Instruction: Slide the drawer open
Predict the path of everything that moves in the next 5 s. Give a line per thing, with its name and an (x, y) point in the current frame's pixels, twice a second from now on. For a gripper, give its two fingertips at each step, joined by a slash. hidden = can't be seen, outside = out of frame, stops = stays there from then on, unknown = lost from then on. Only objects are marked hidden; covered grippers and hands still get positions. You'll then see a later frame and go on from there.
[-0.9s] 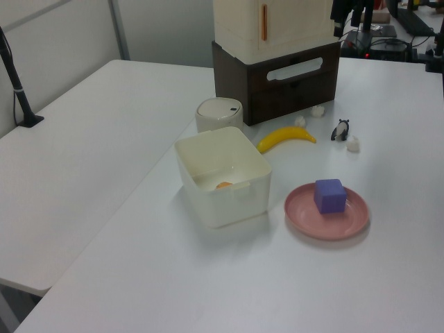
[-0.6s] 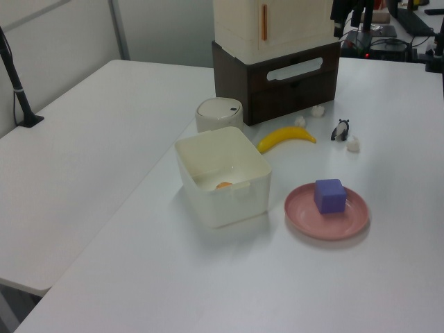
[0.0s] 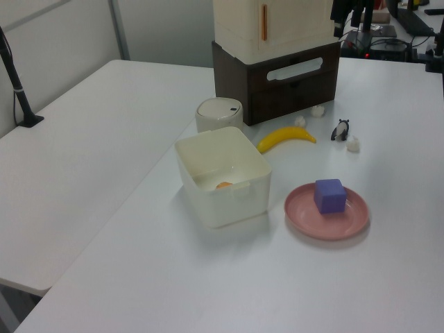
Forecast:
dark brown drawer with white handle: (290, 65) (290, 65) (290, 65) (290, 65) (290, 65) (290, 65) (290, 65) (290, 65) (290, 65) (292, 67) (298, 72)
gripper: (354, 26)/(339, 36) (354, 27)/(338, 37) (349, 28)/(344, 39) (345, 29)/(356, 42) (334, 37)/(348, 52) (316, 40)/(330, 59) (308, 63)/(323, 81) (304, 66)/(318, 85) (303, 71)/(315, 90) (296, 80)/(306, 100) (299, 86)/(307, 104)

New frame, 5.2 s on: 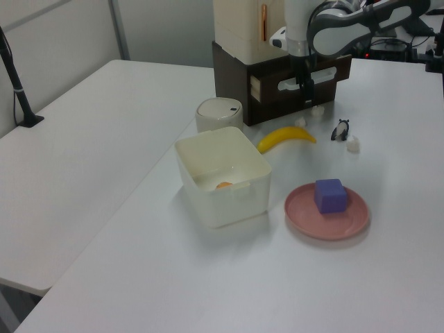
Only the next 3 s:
dark brown drawer with white handle: (300, 74) (303, 77) (306, 79) stops
gripper: (300, 87)/(307, 105) (304, 92)/(311, 108) (305, 95)/(311, 109) (302, 71)/(303, 80) (321, 43)/(311, 49) (358, 17)/(341, 22) (359, 13)/(343, 20)

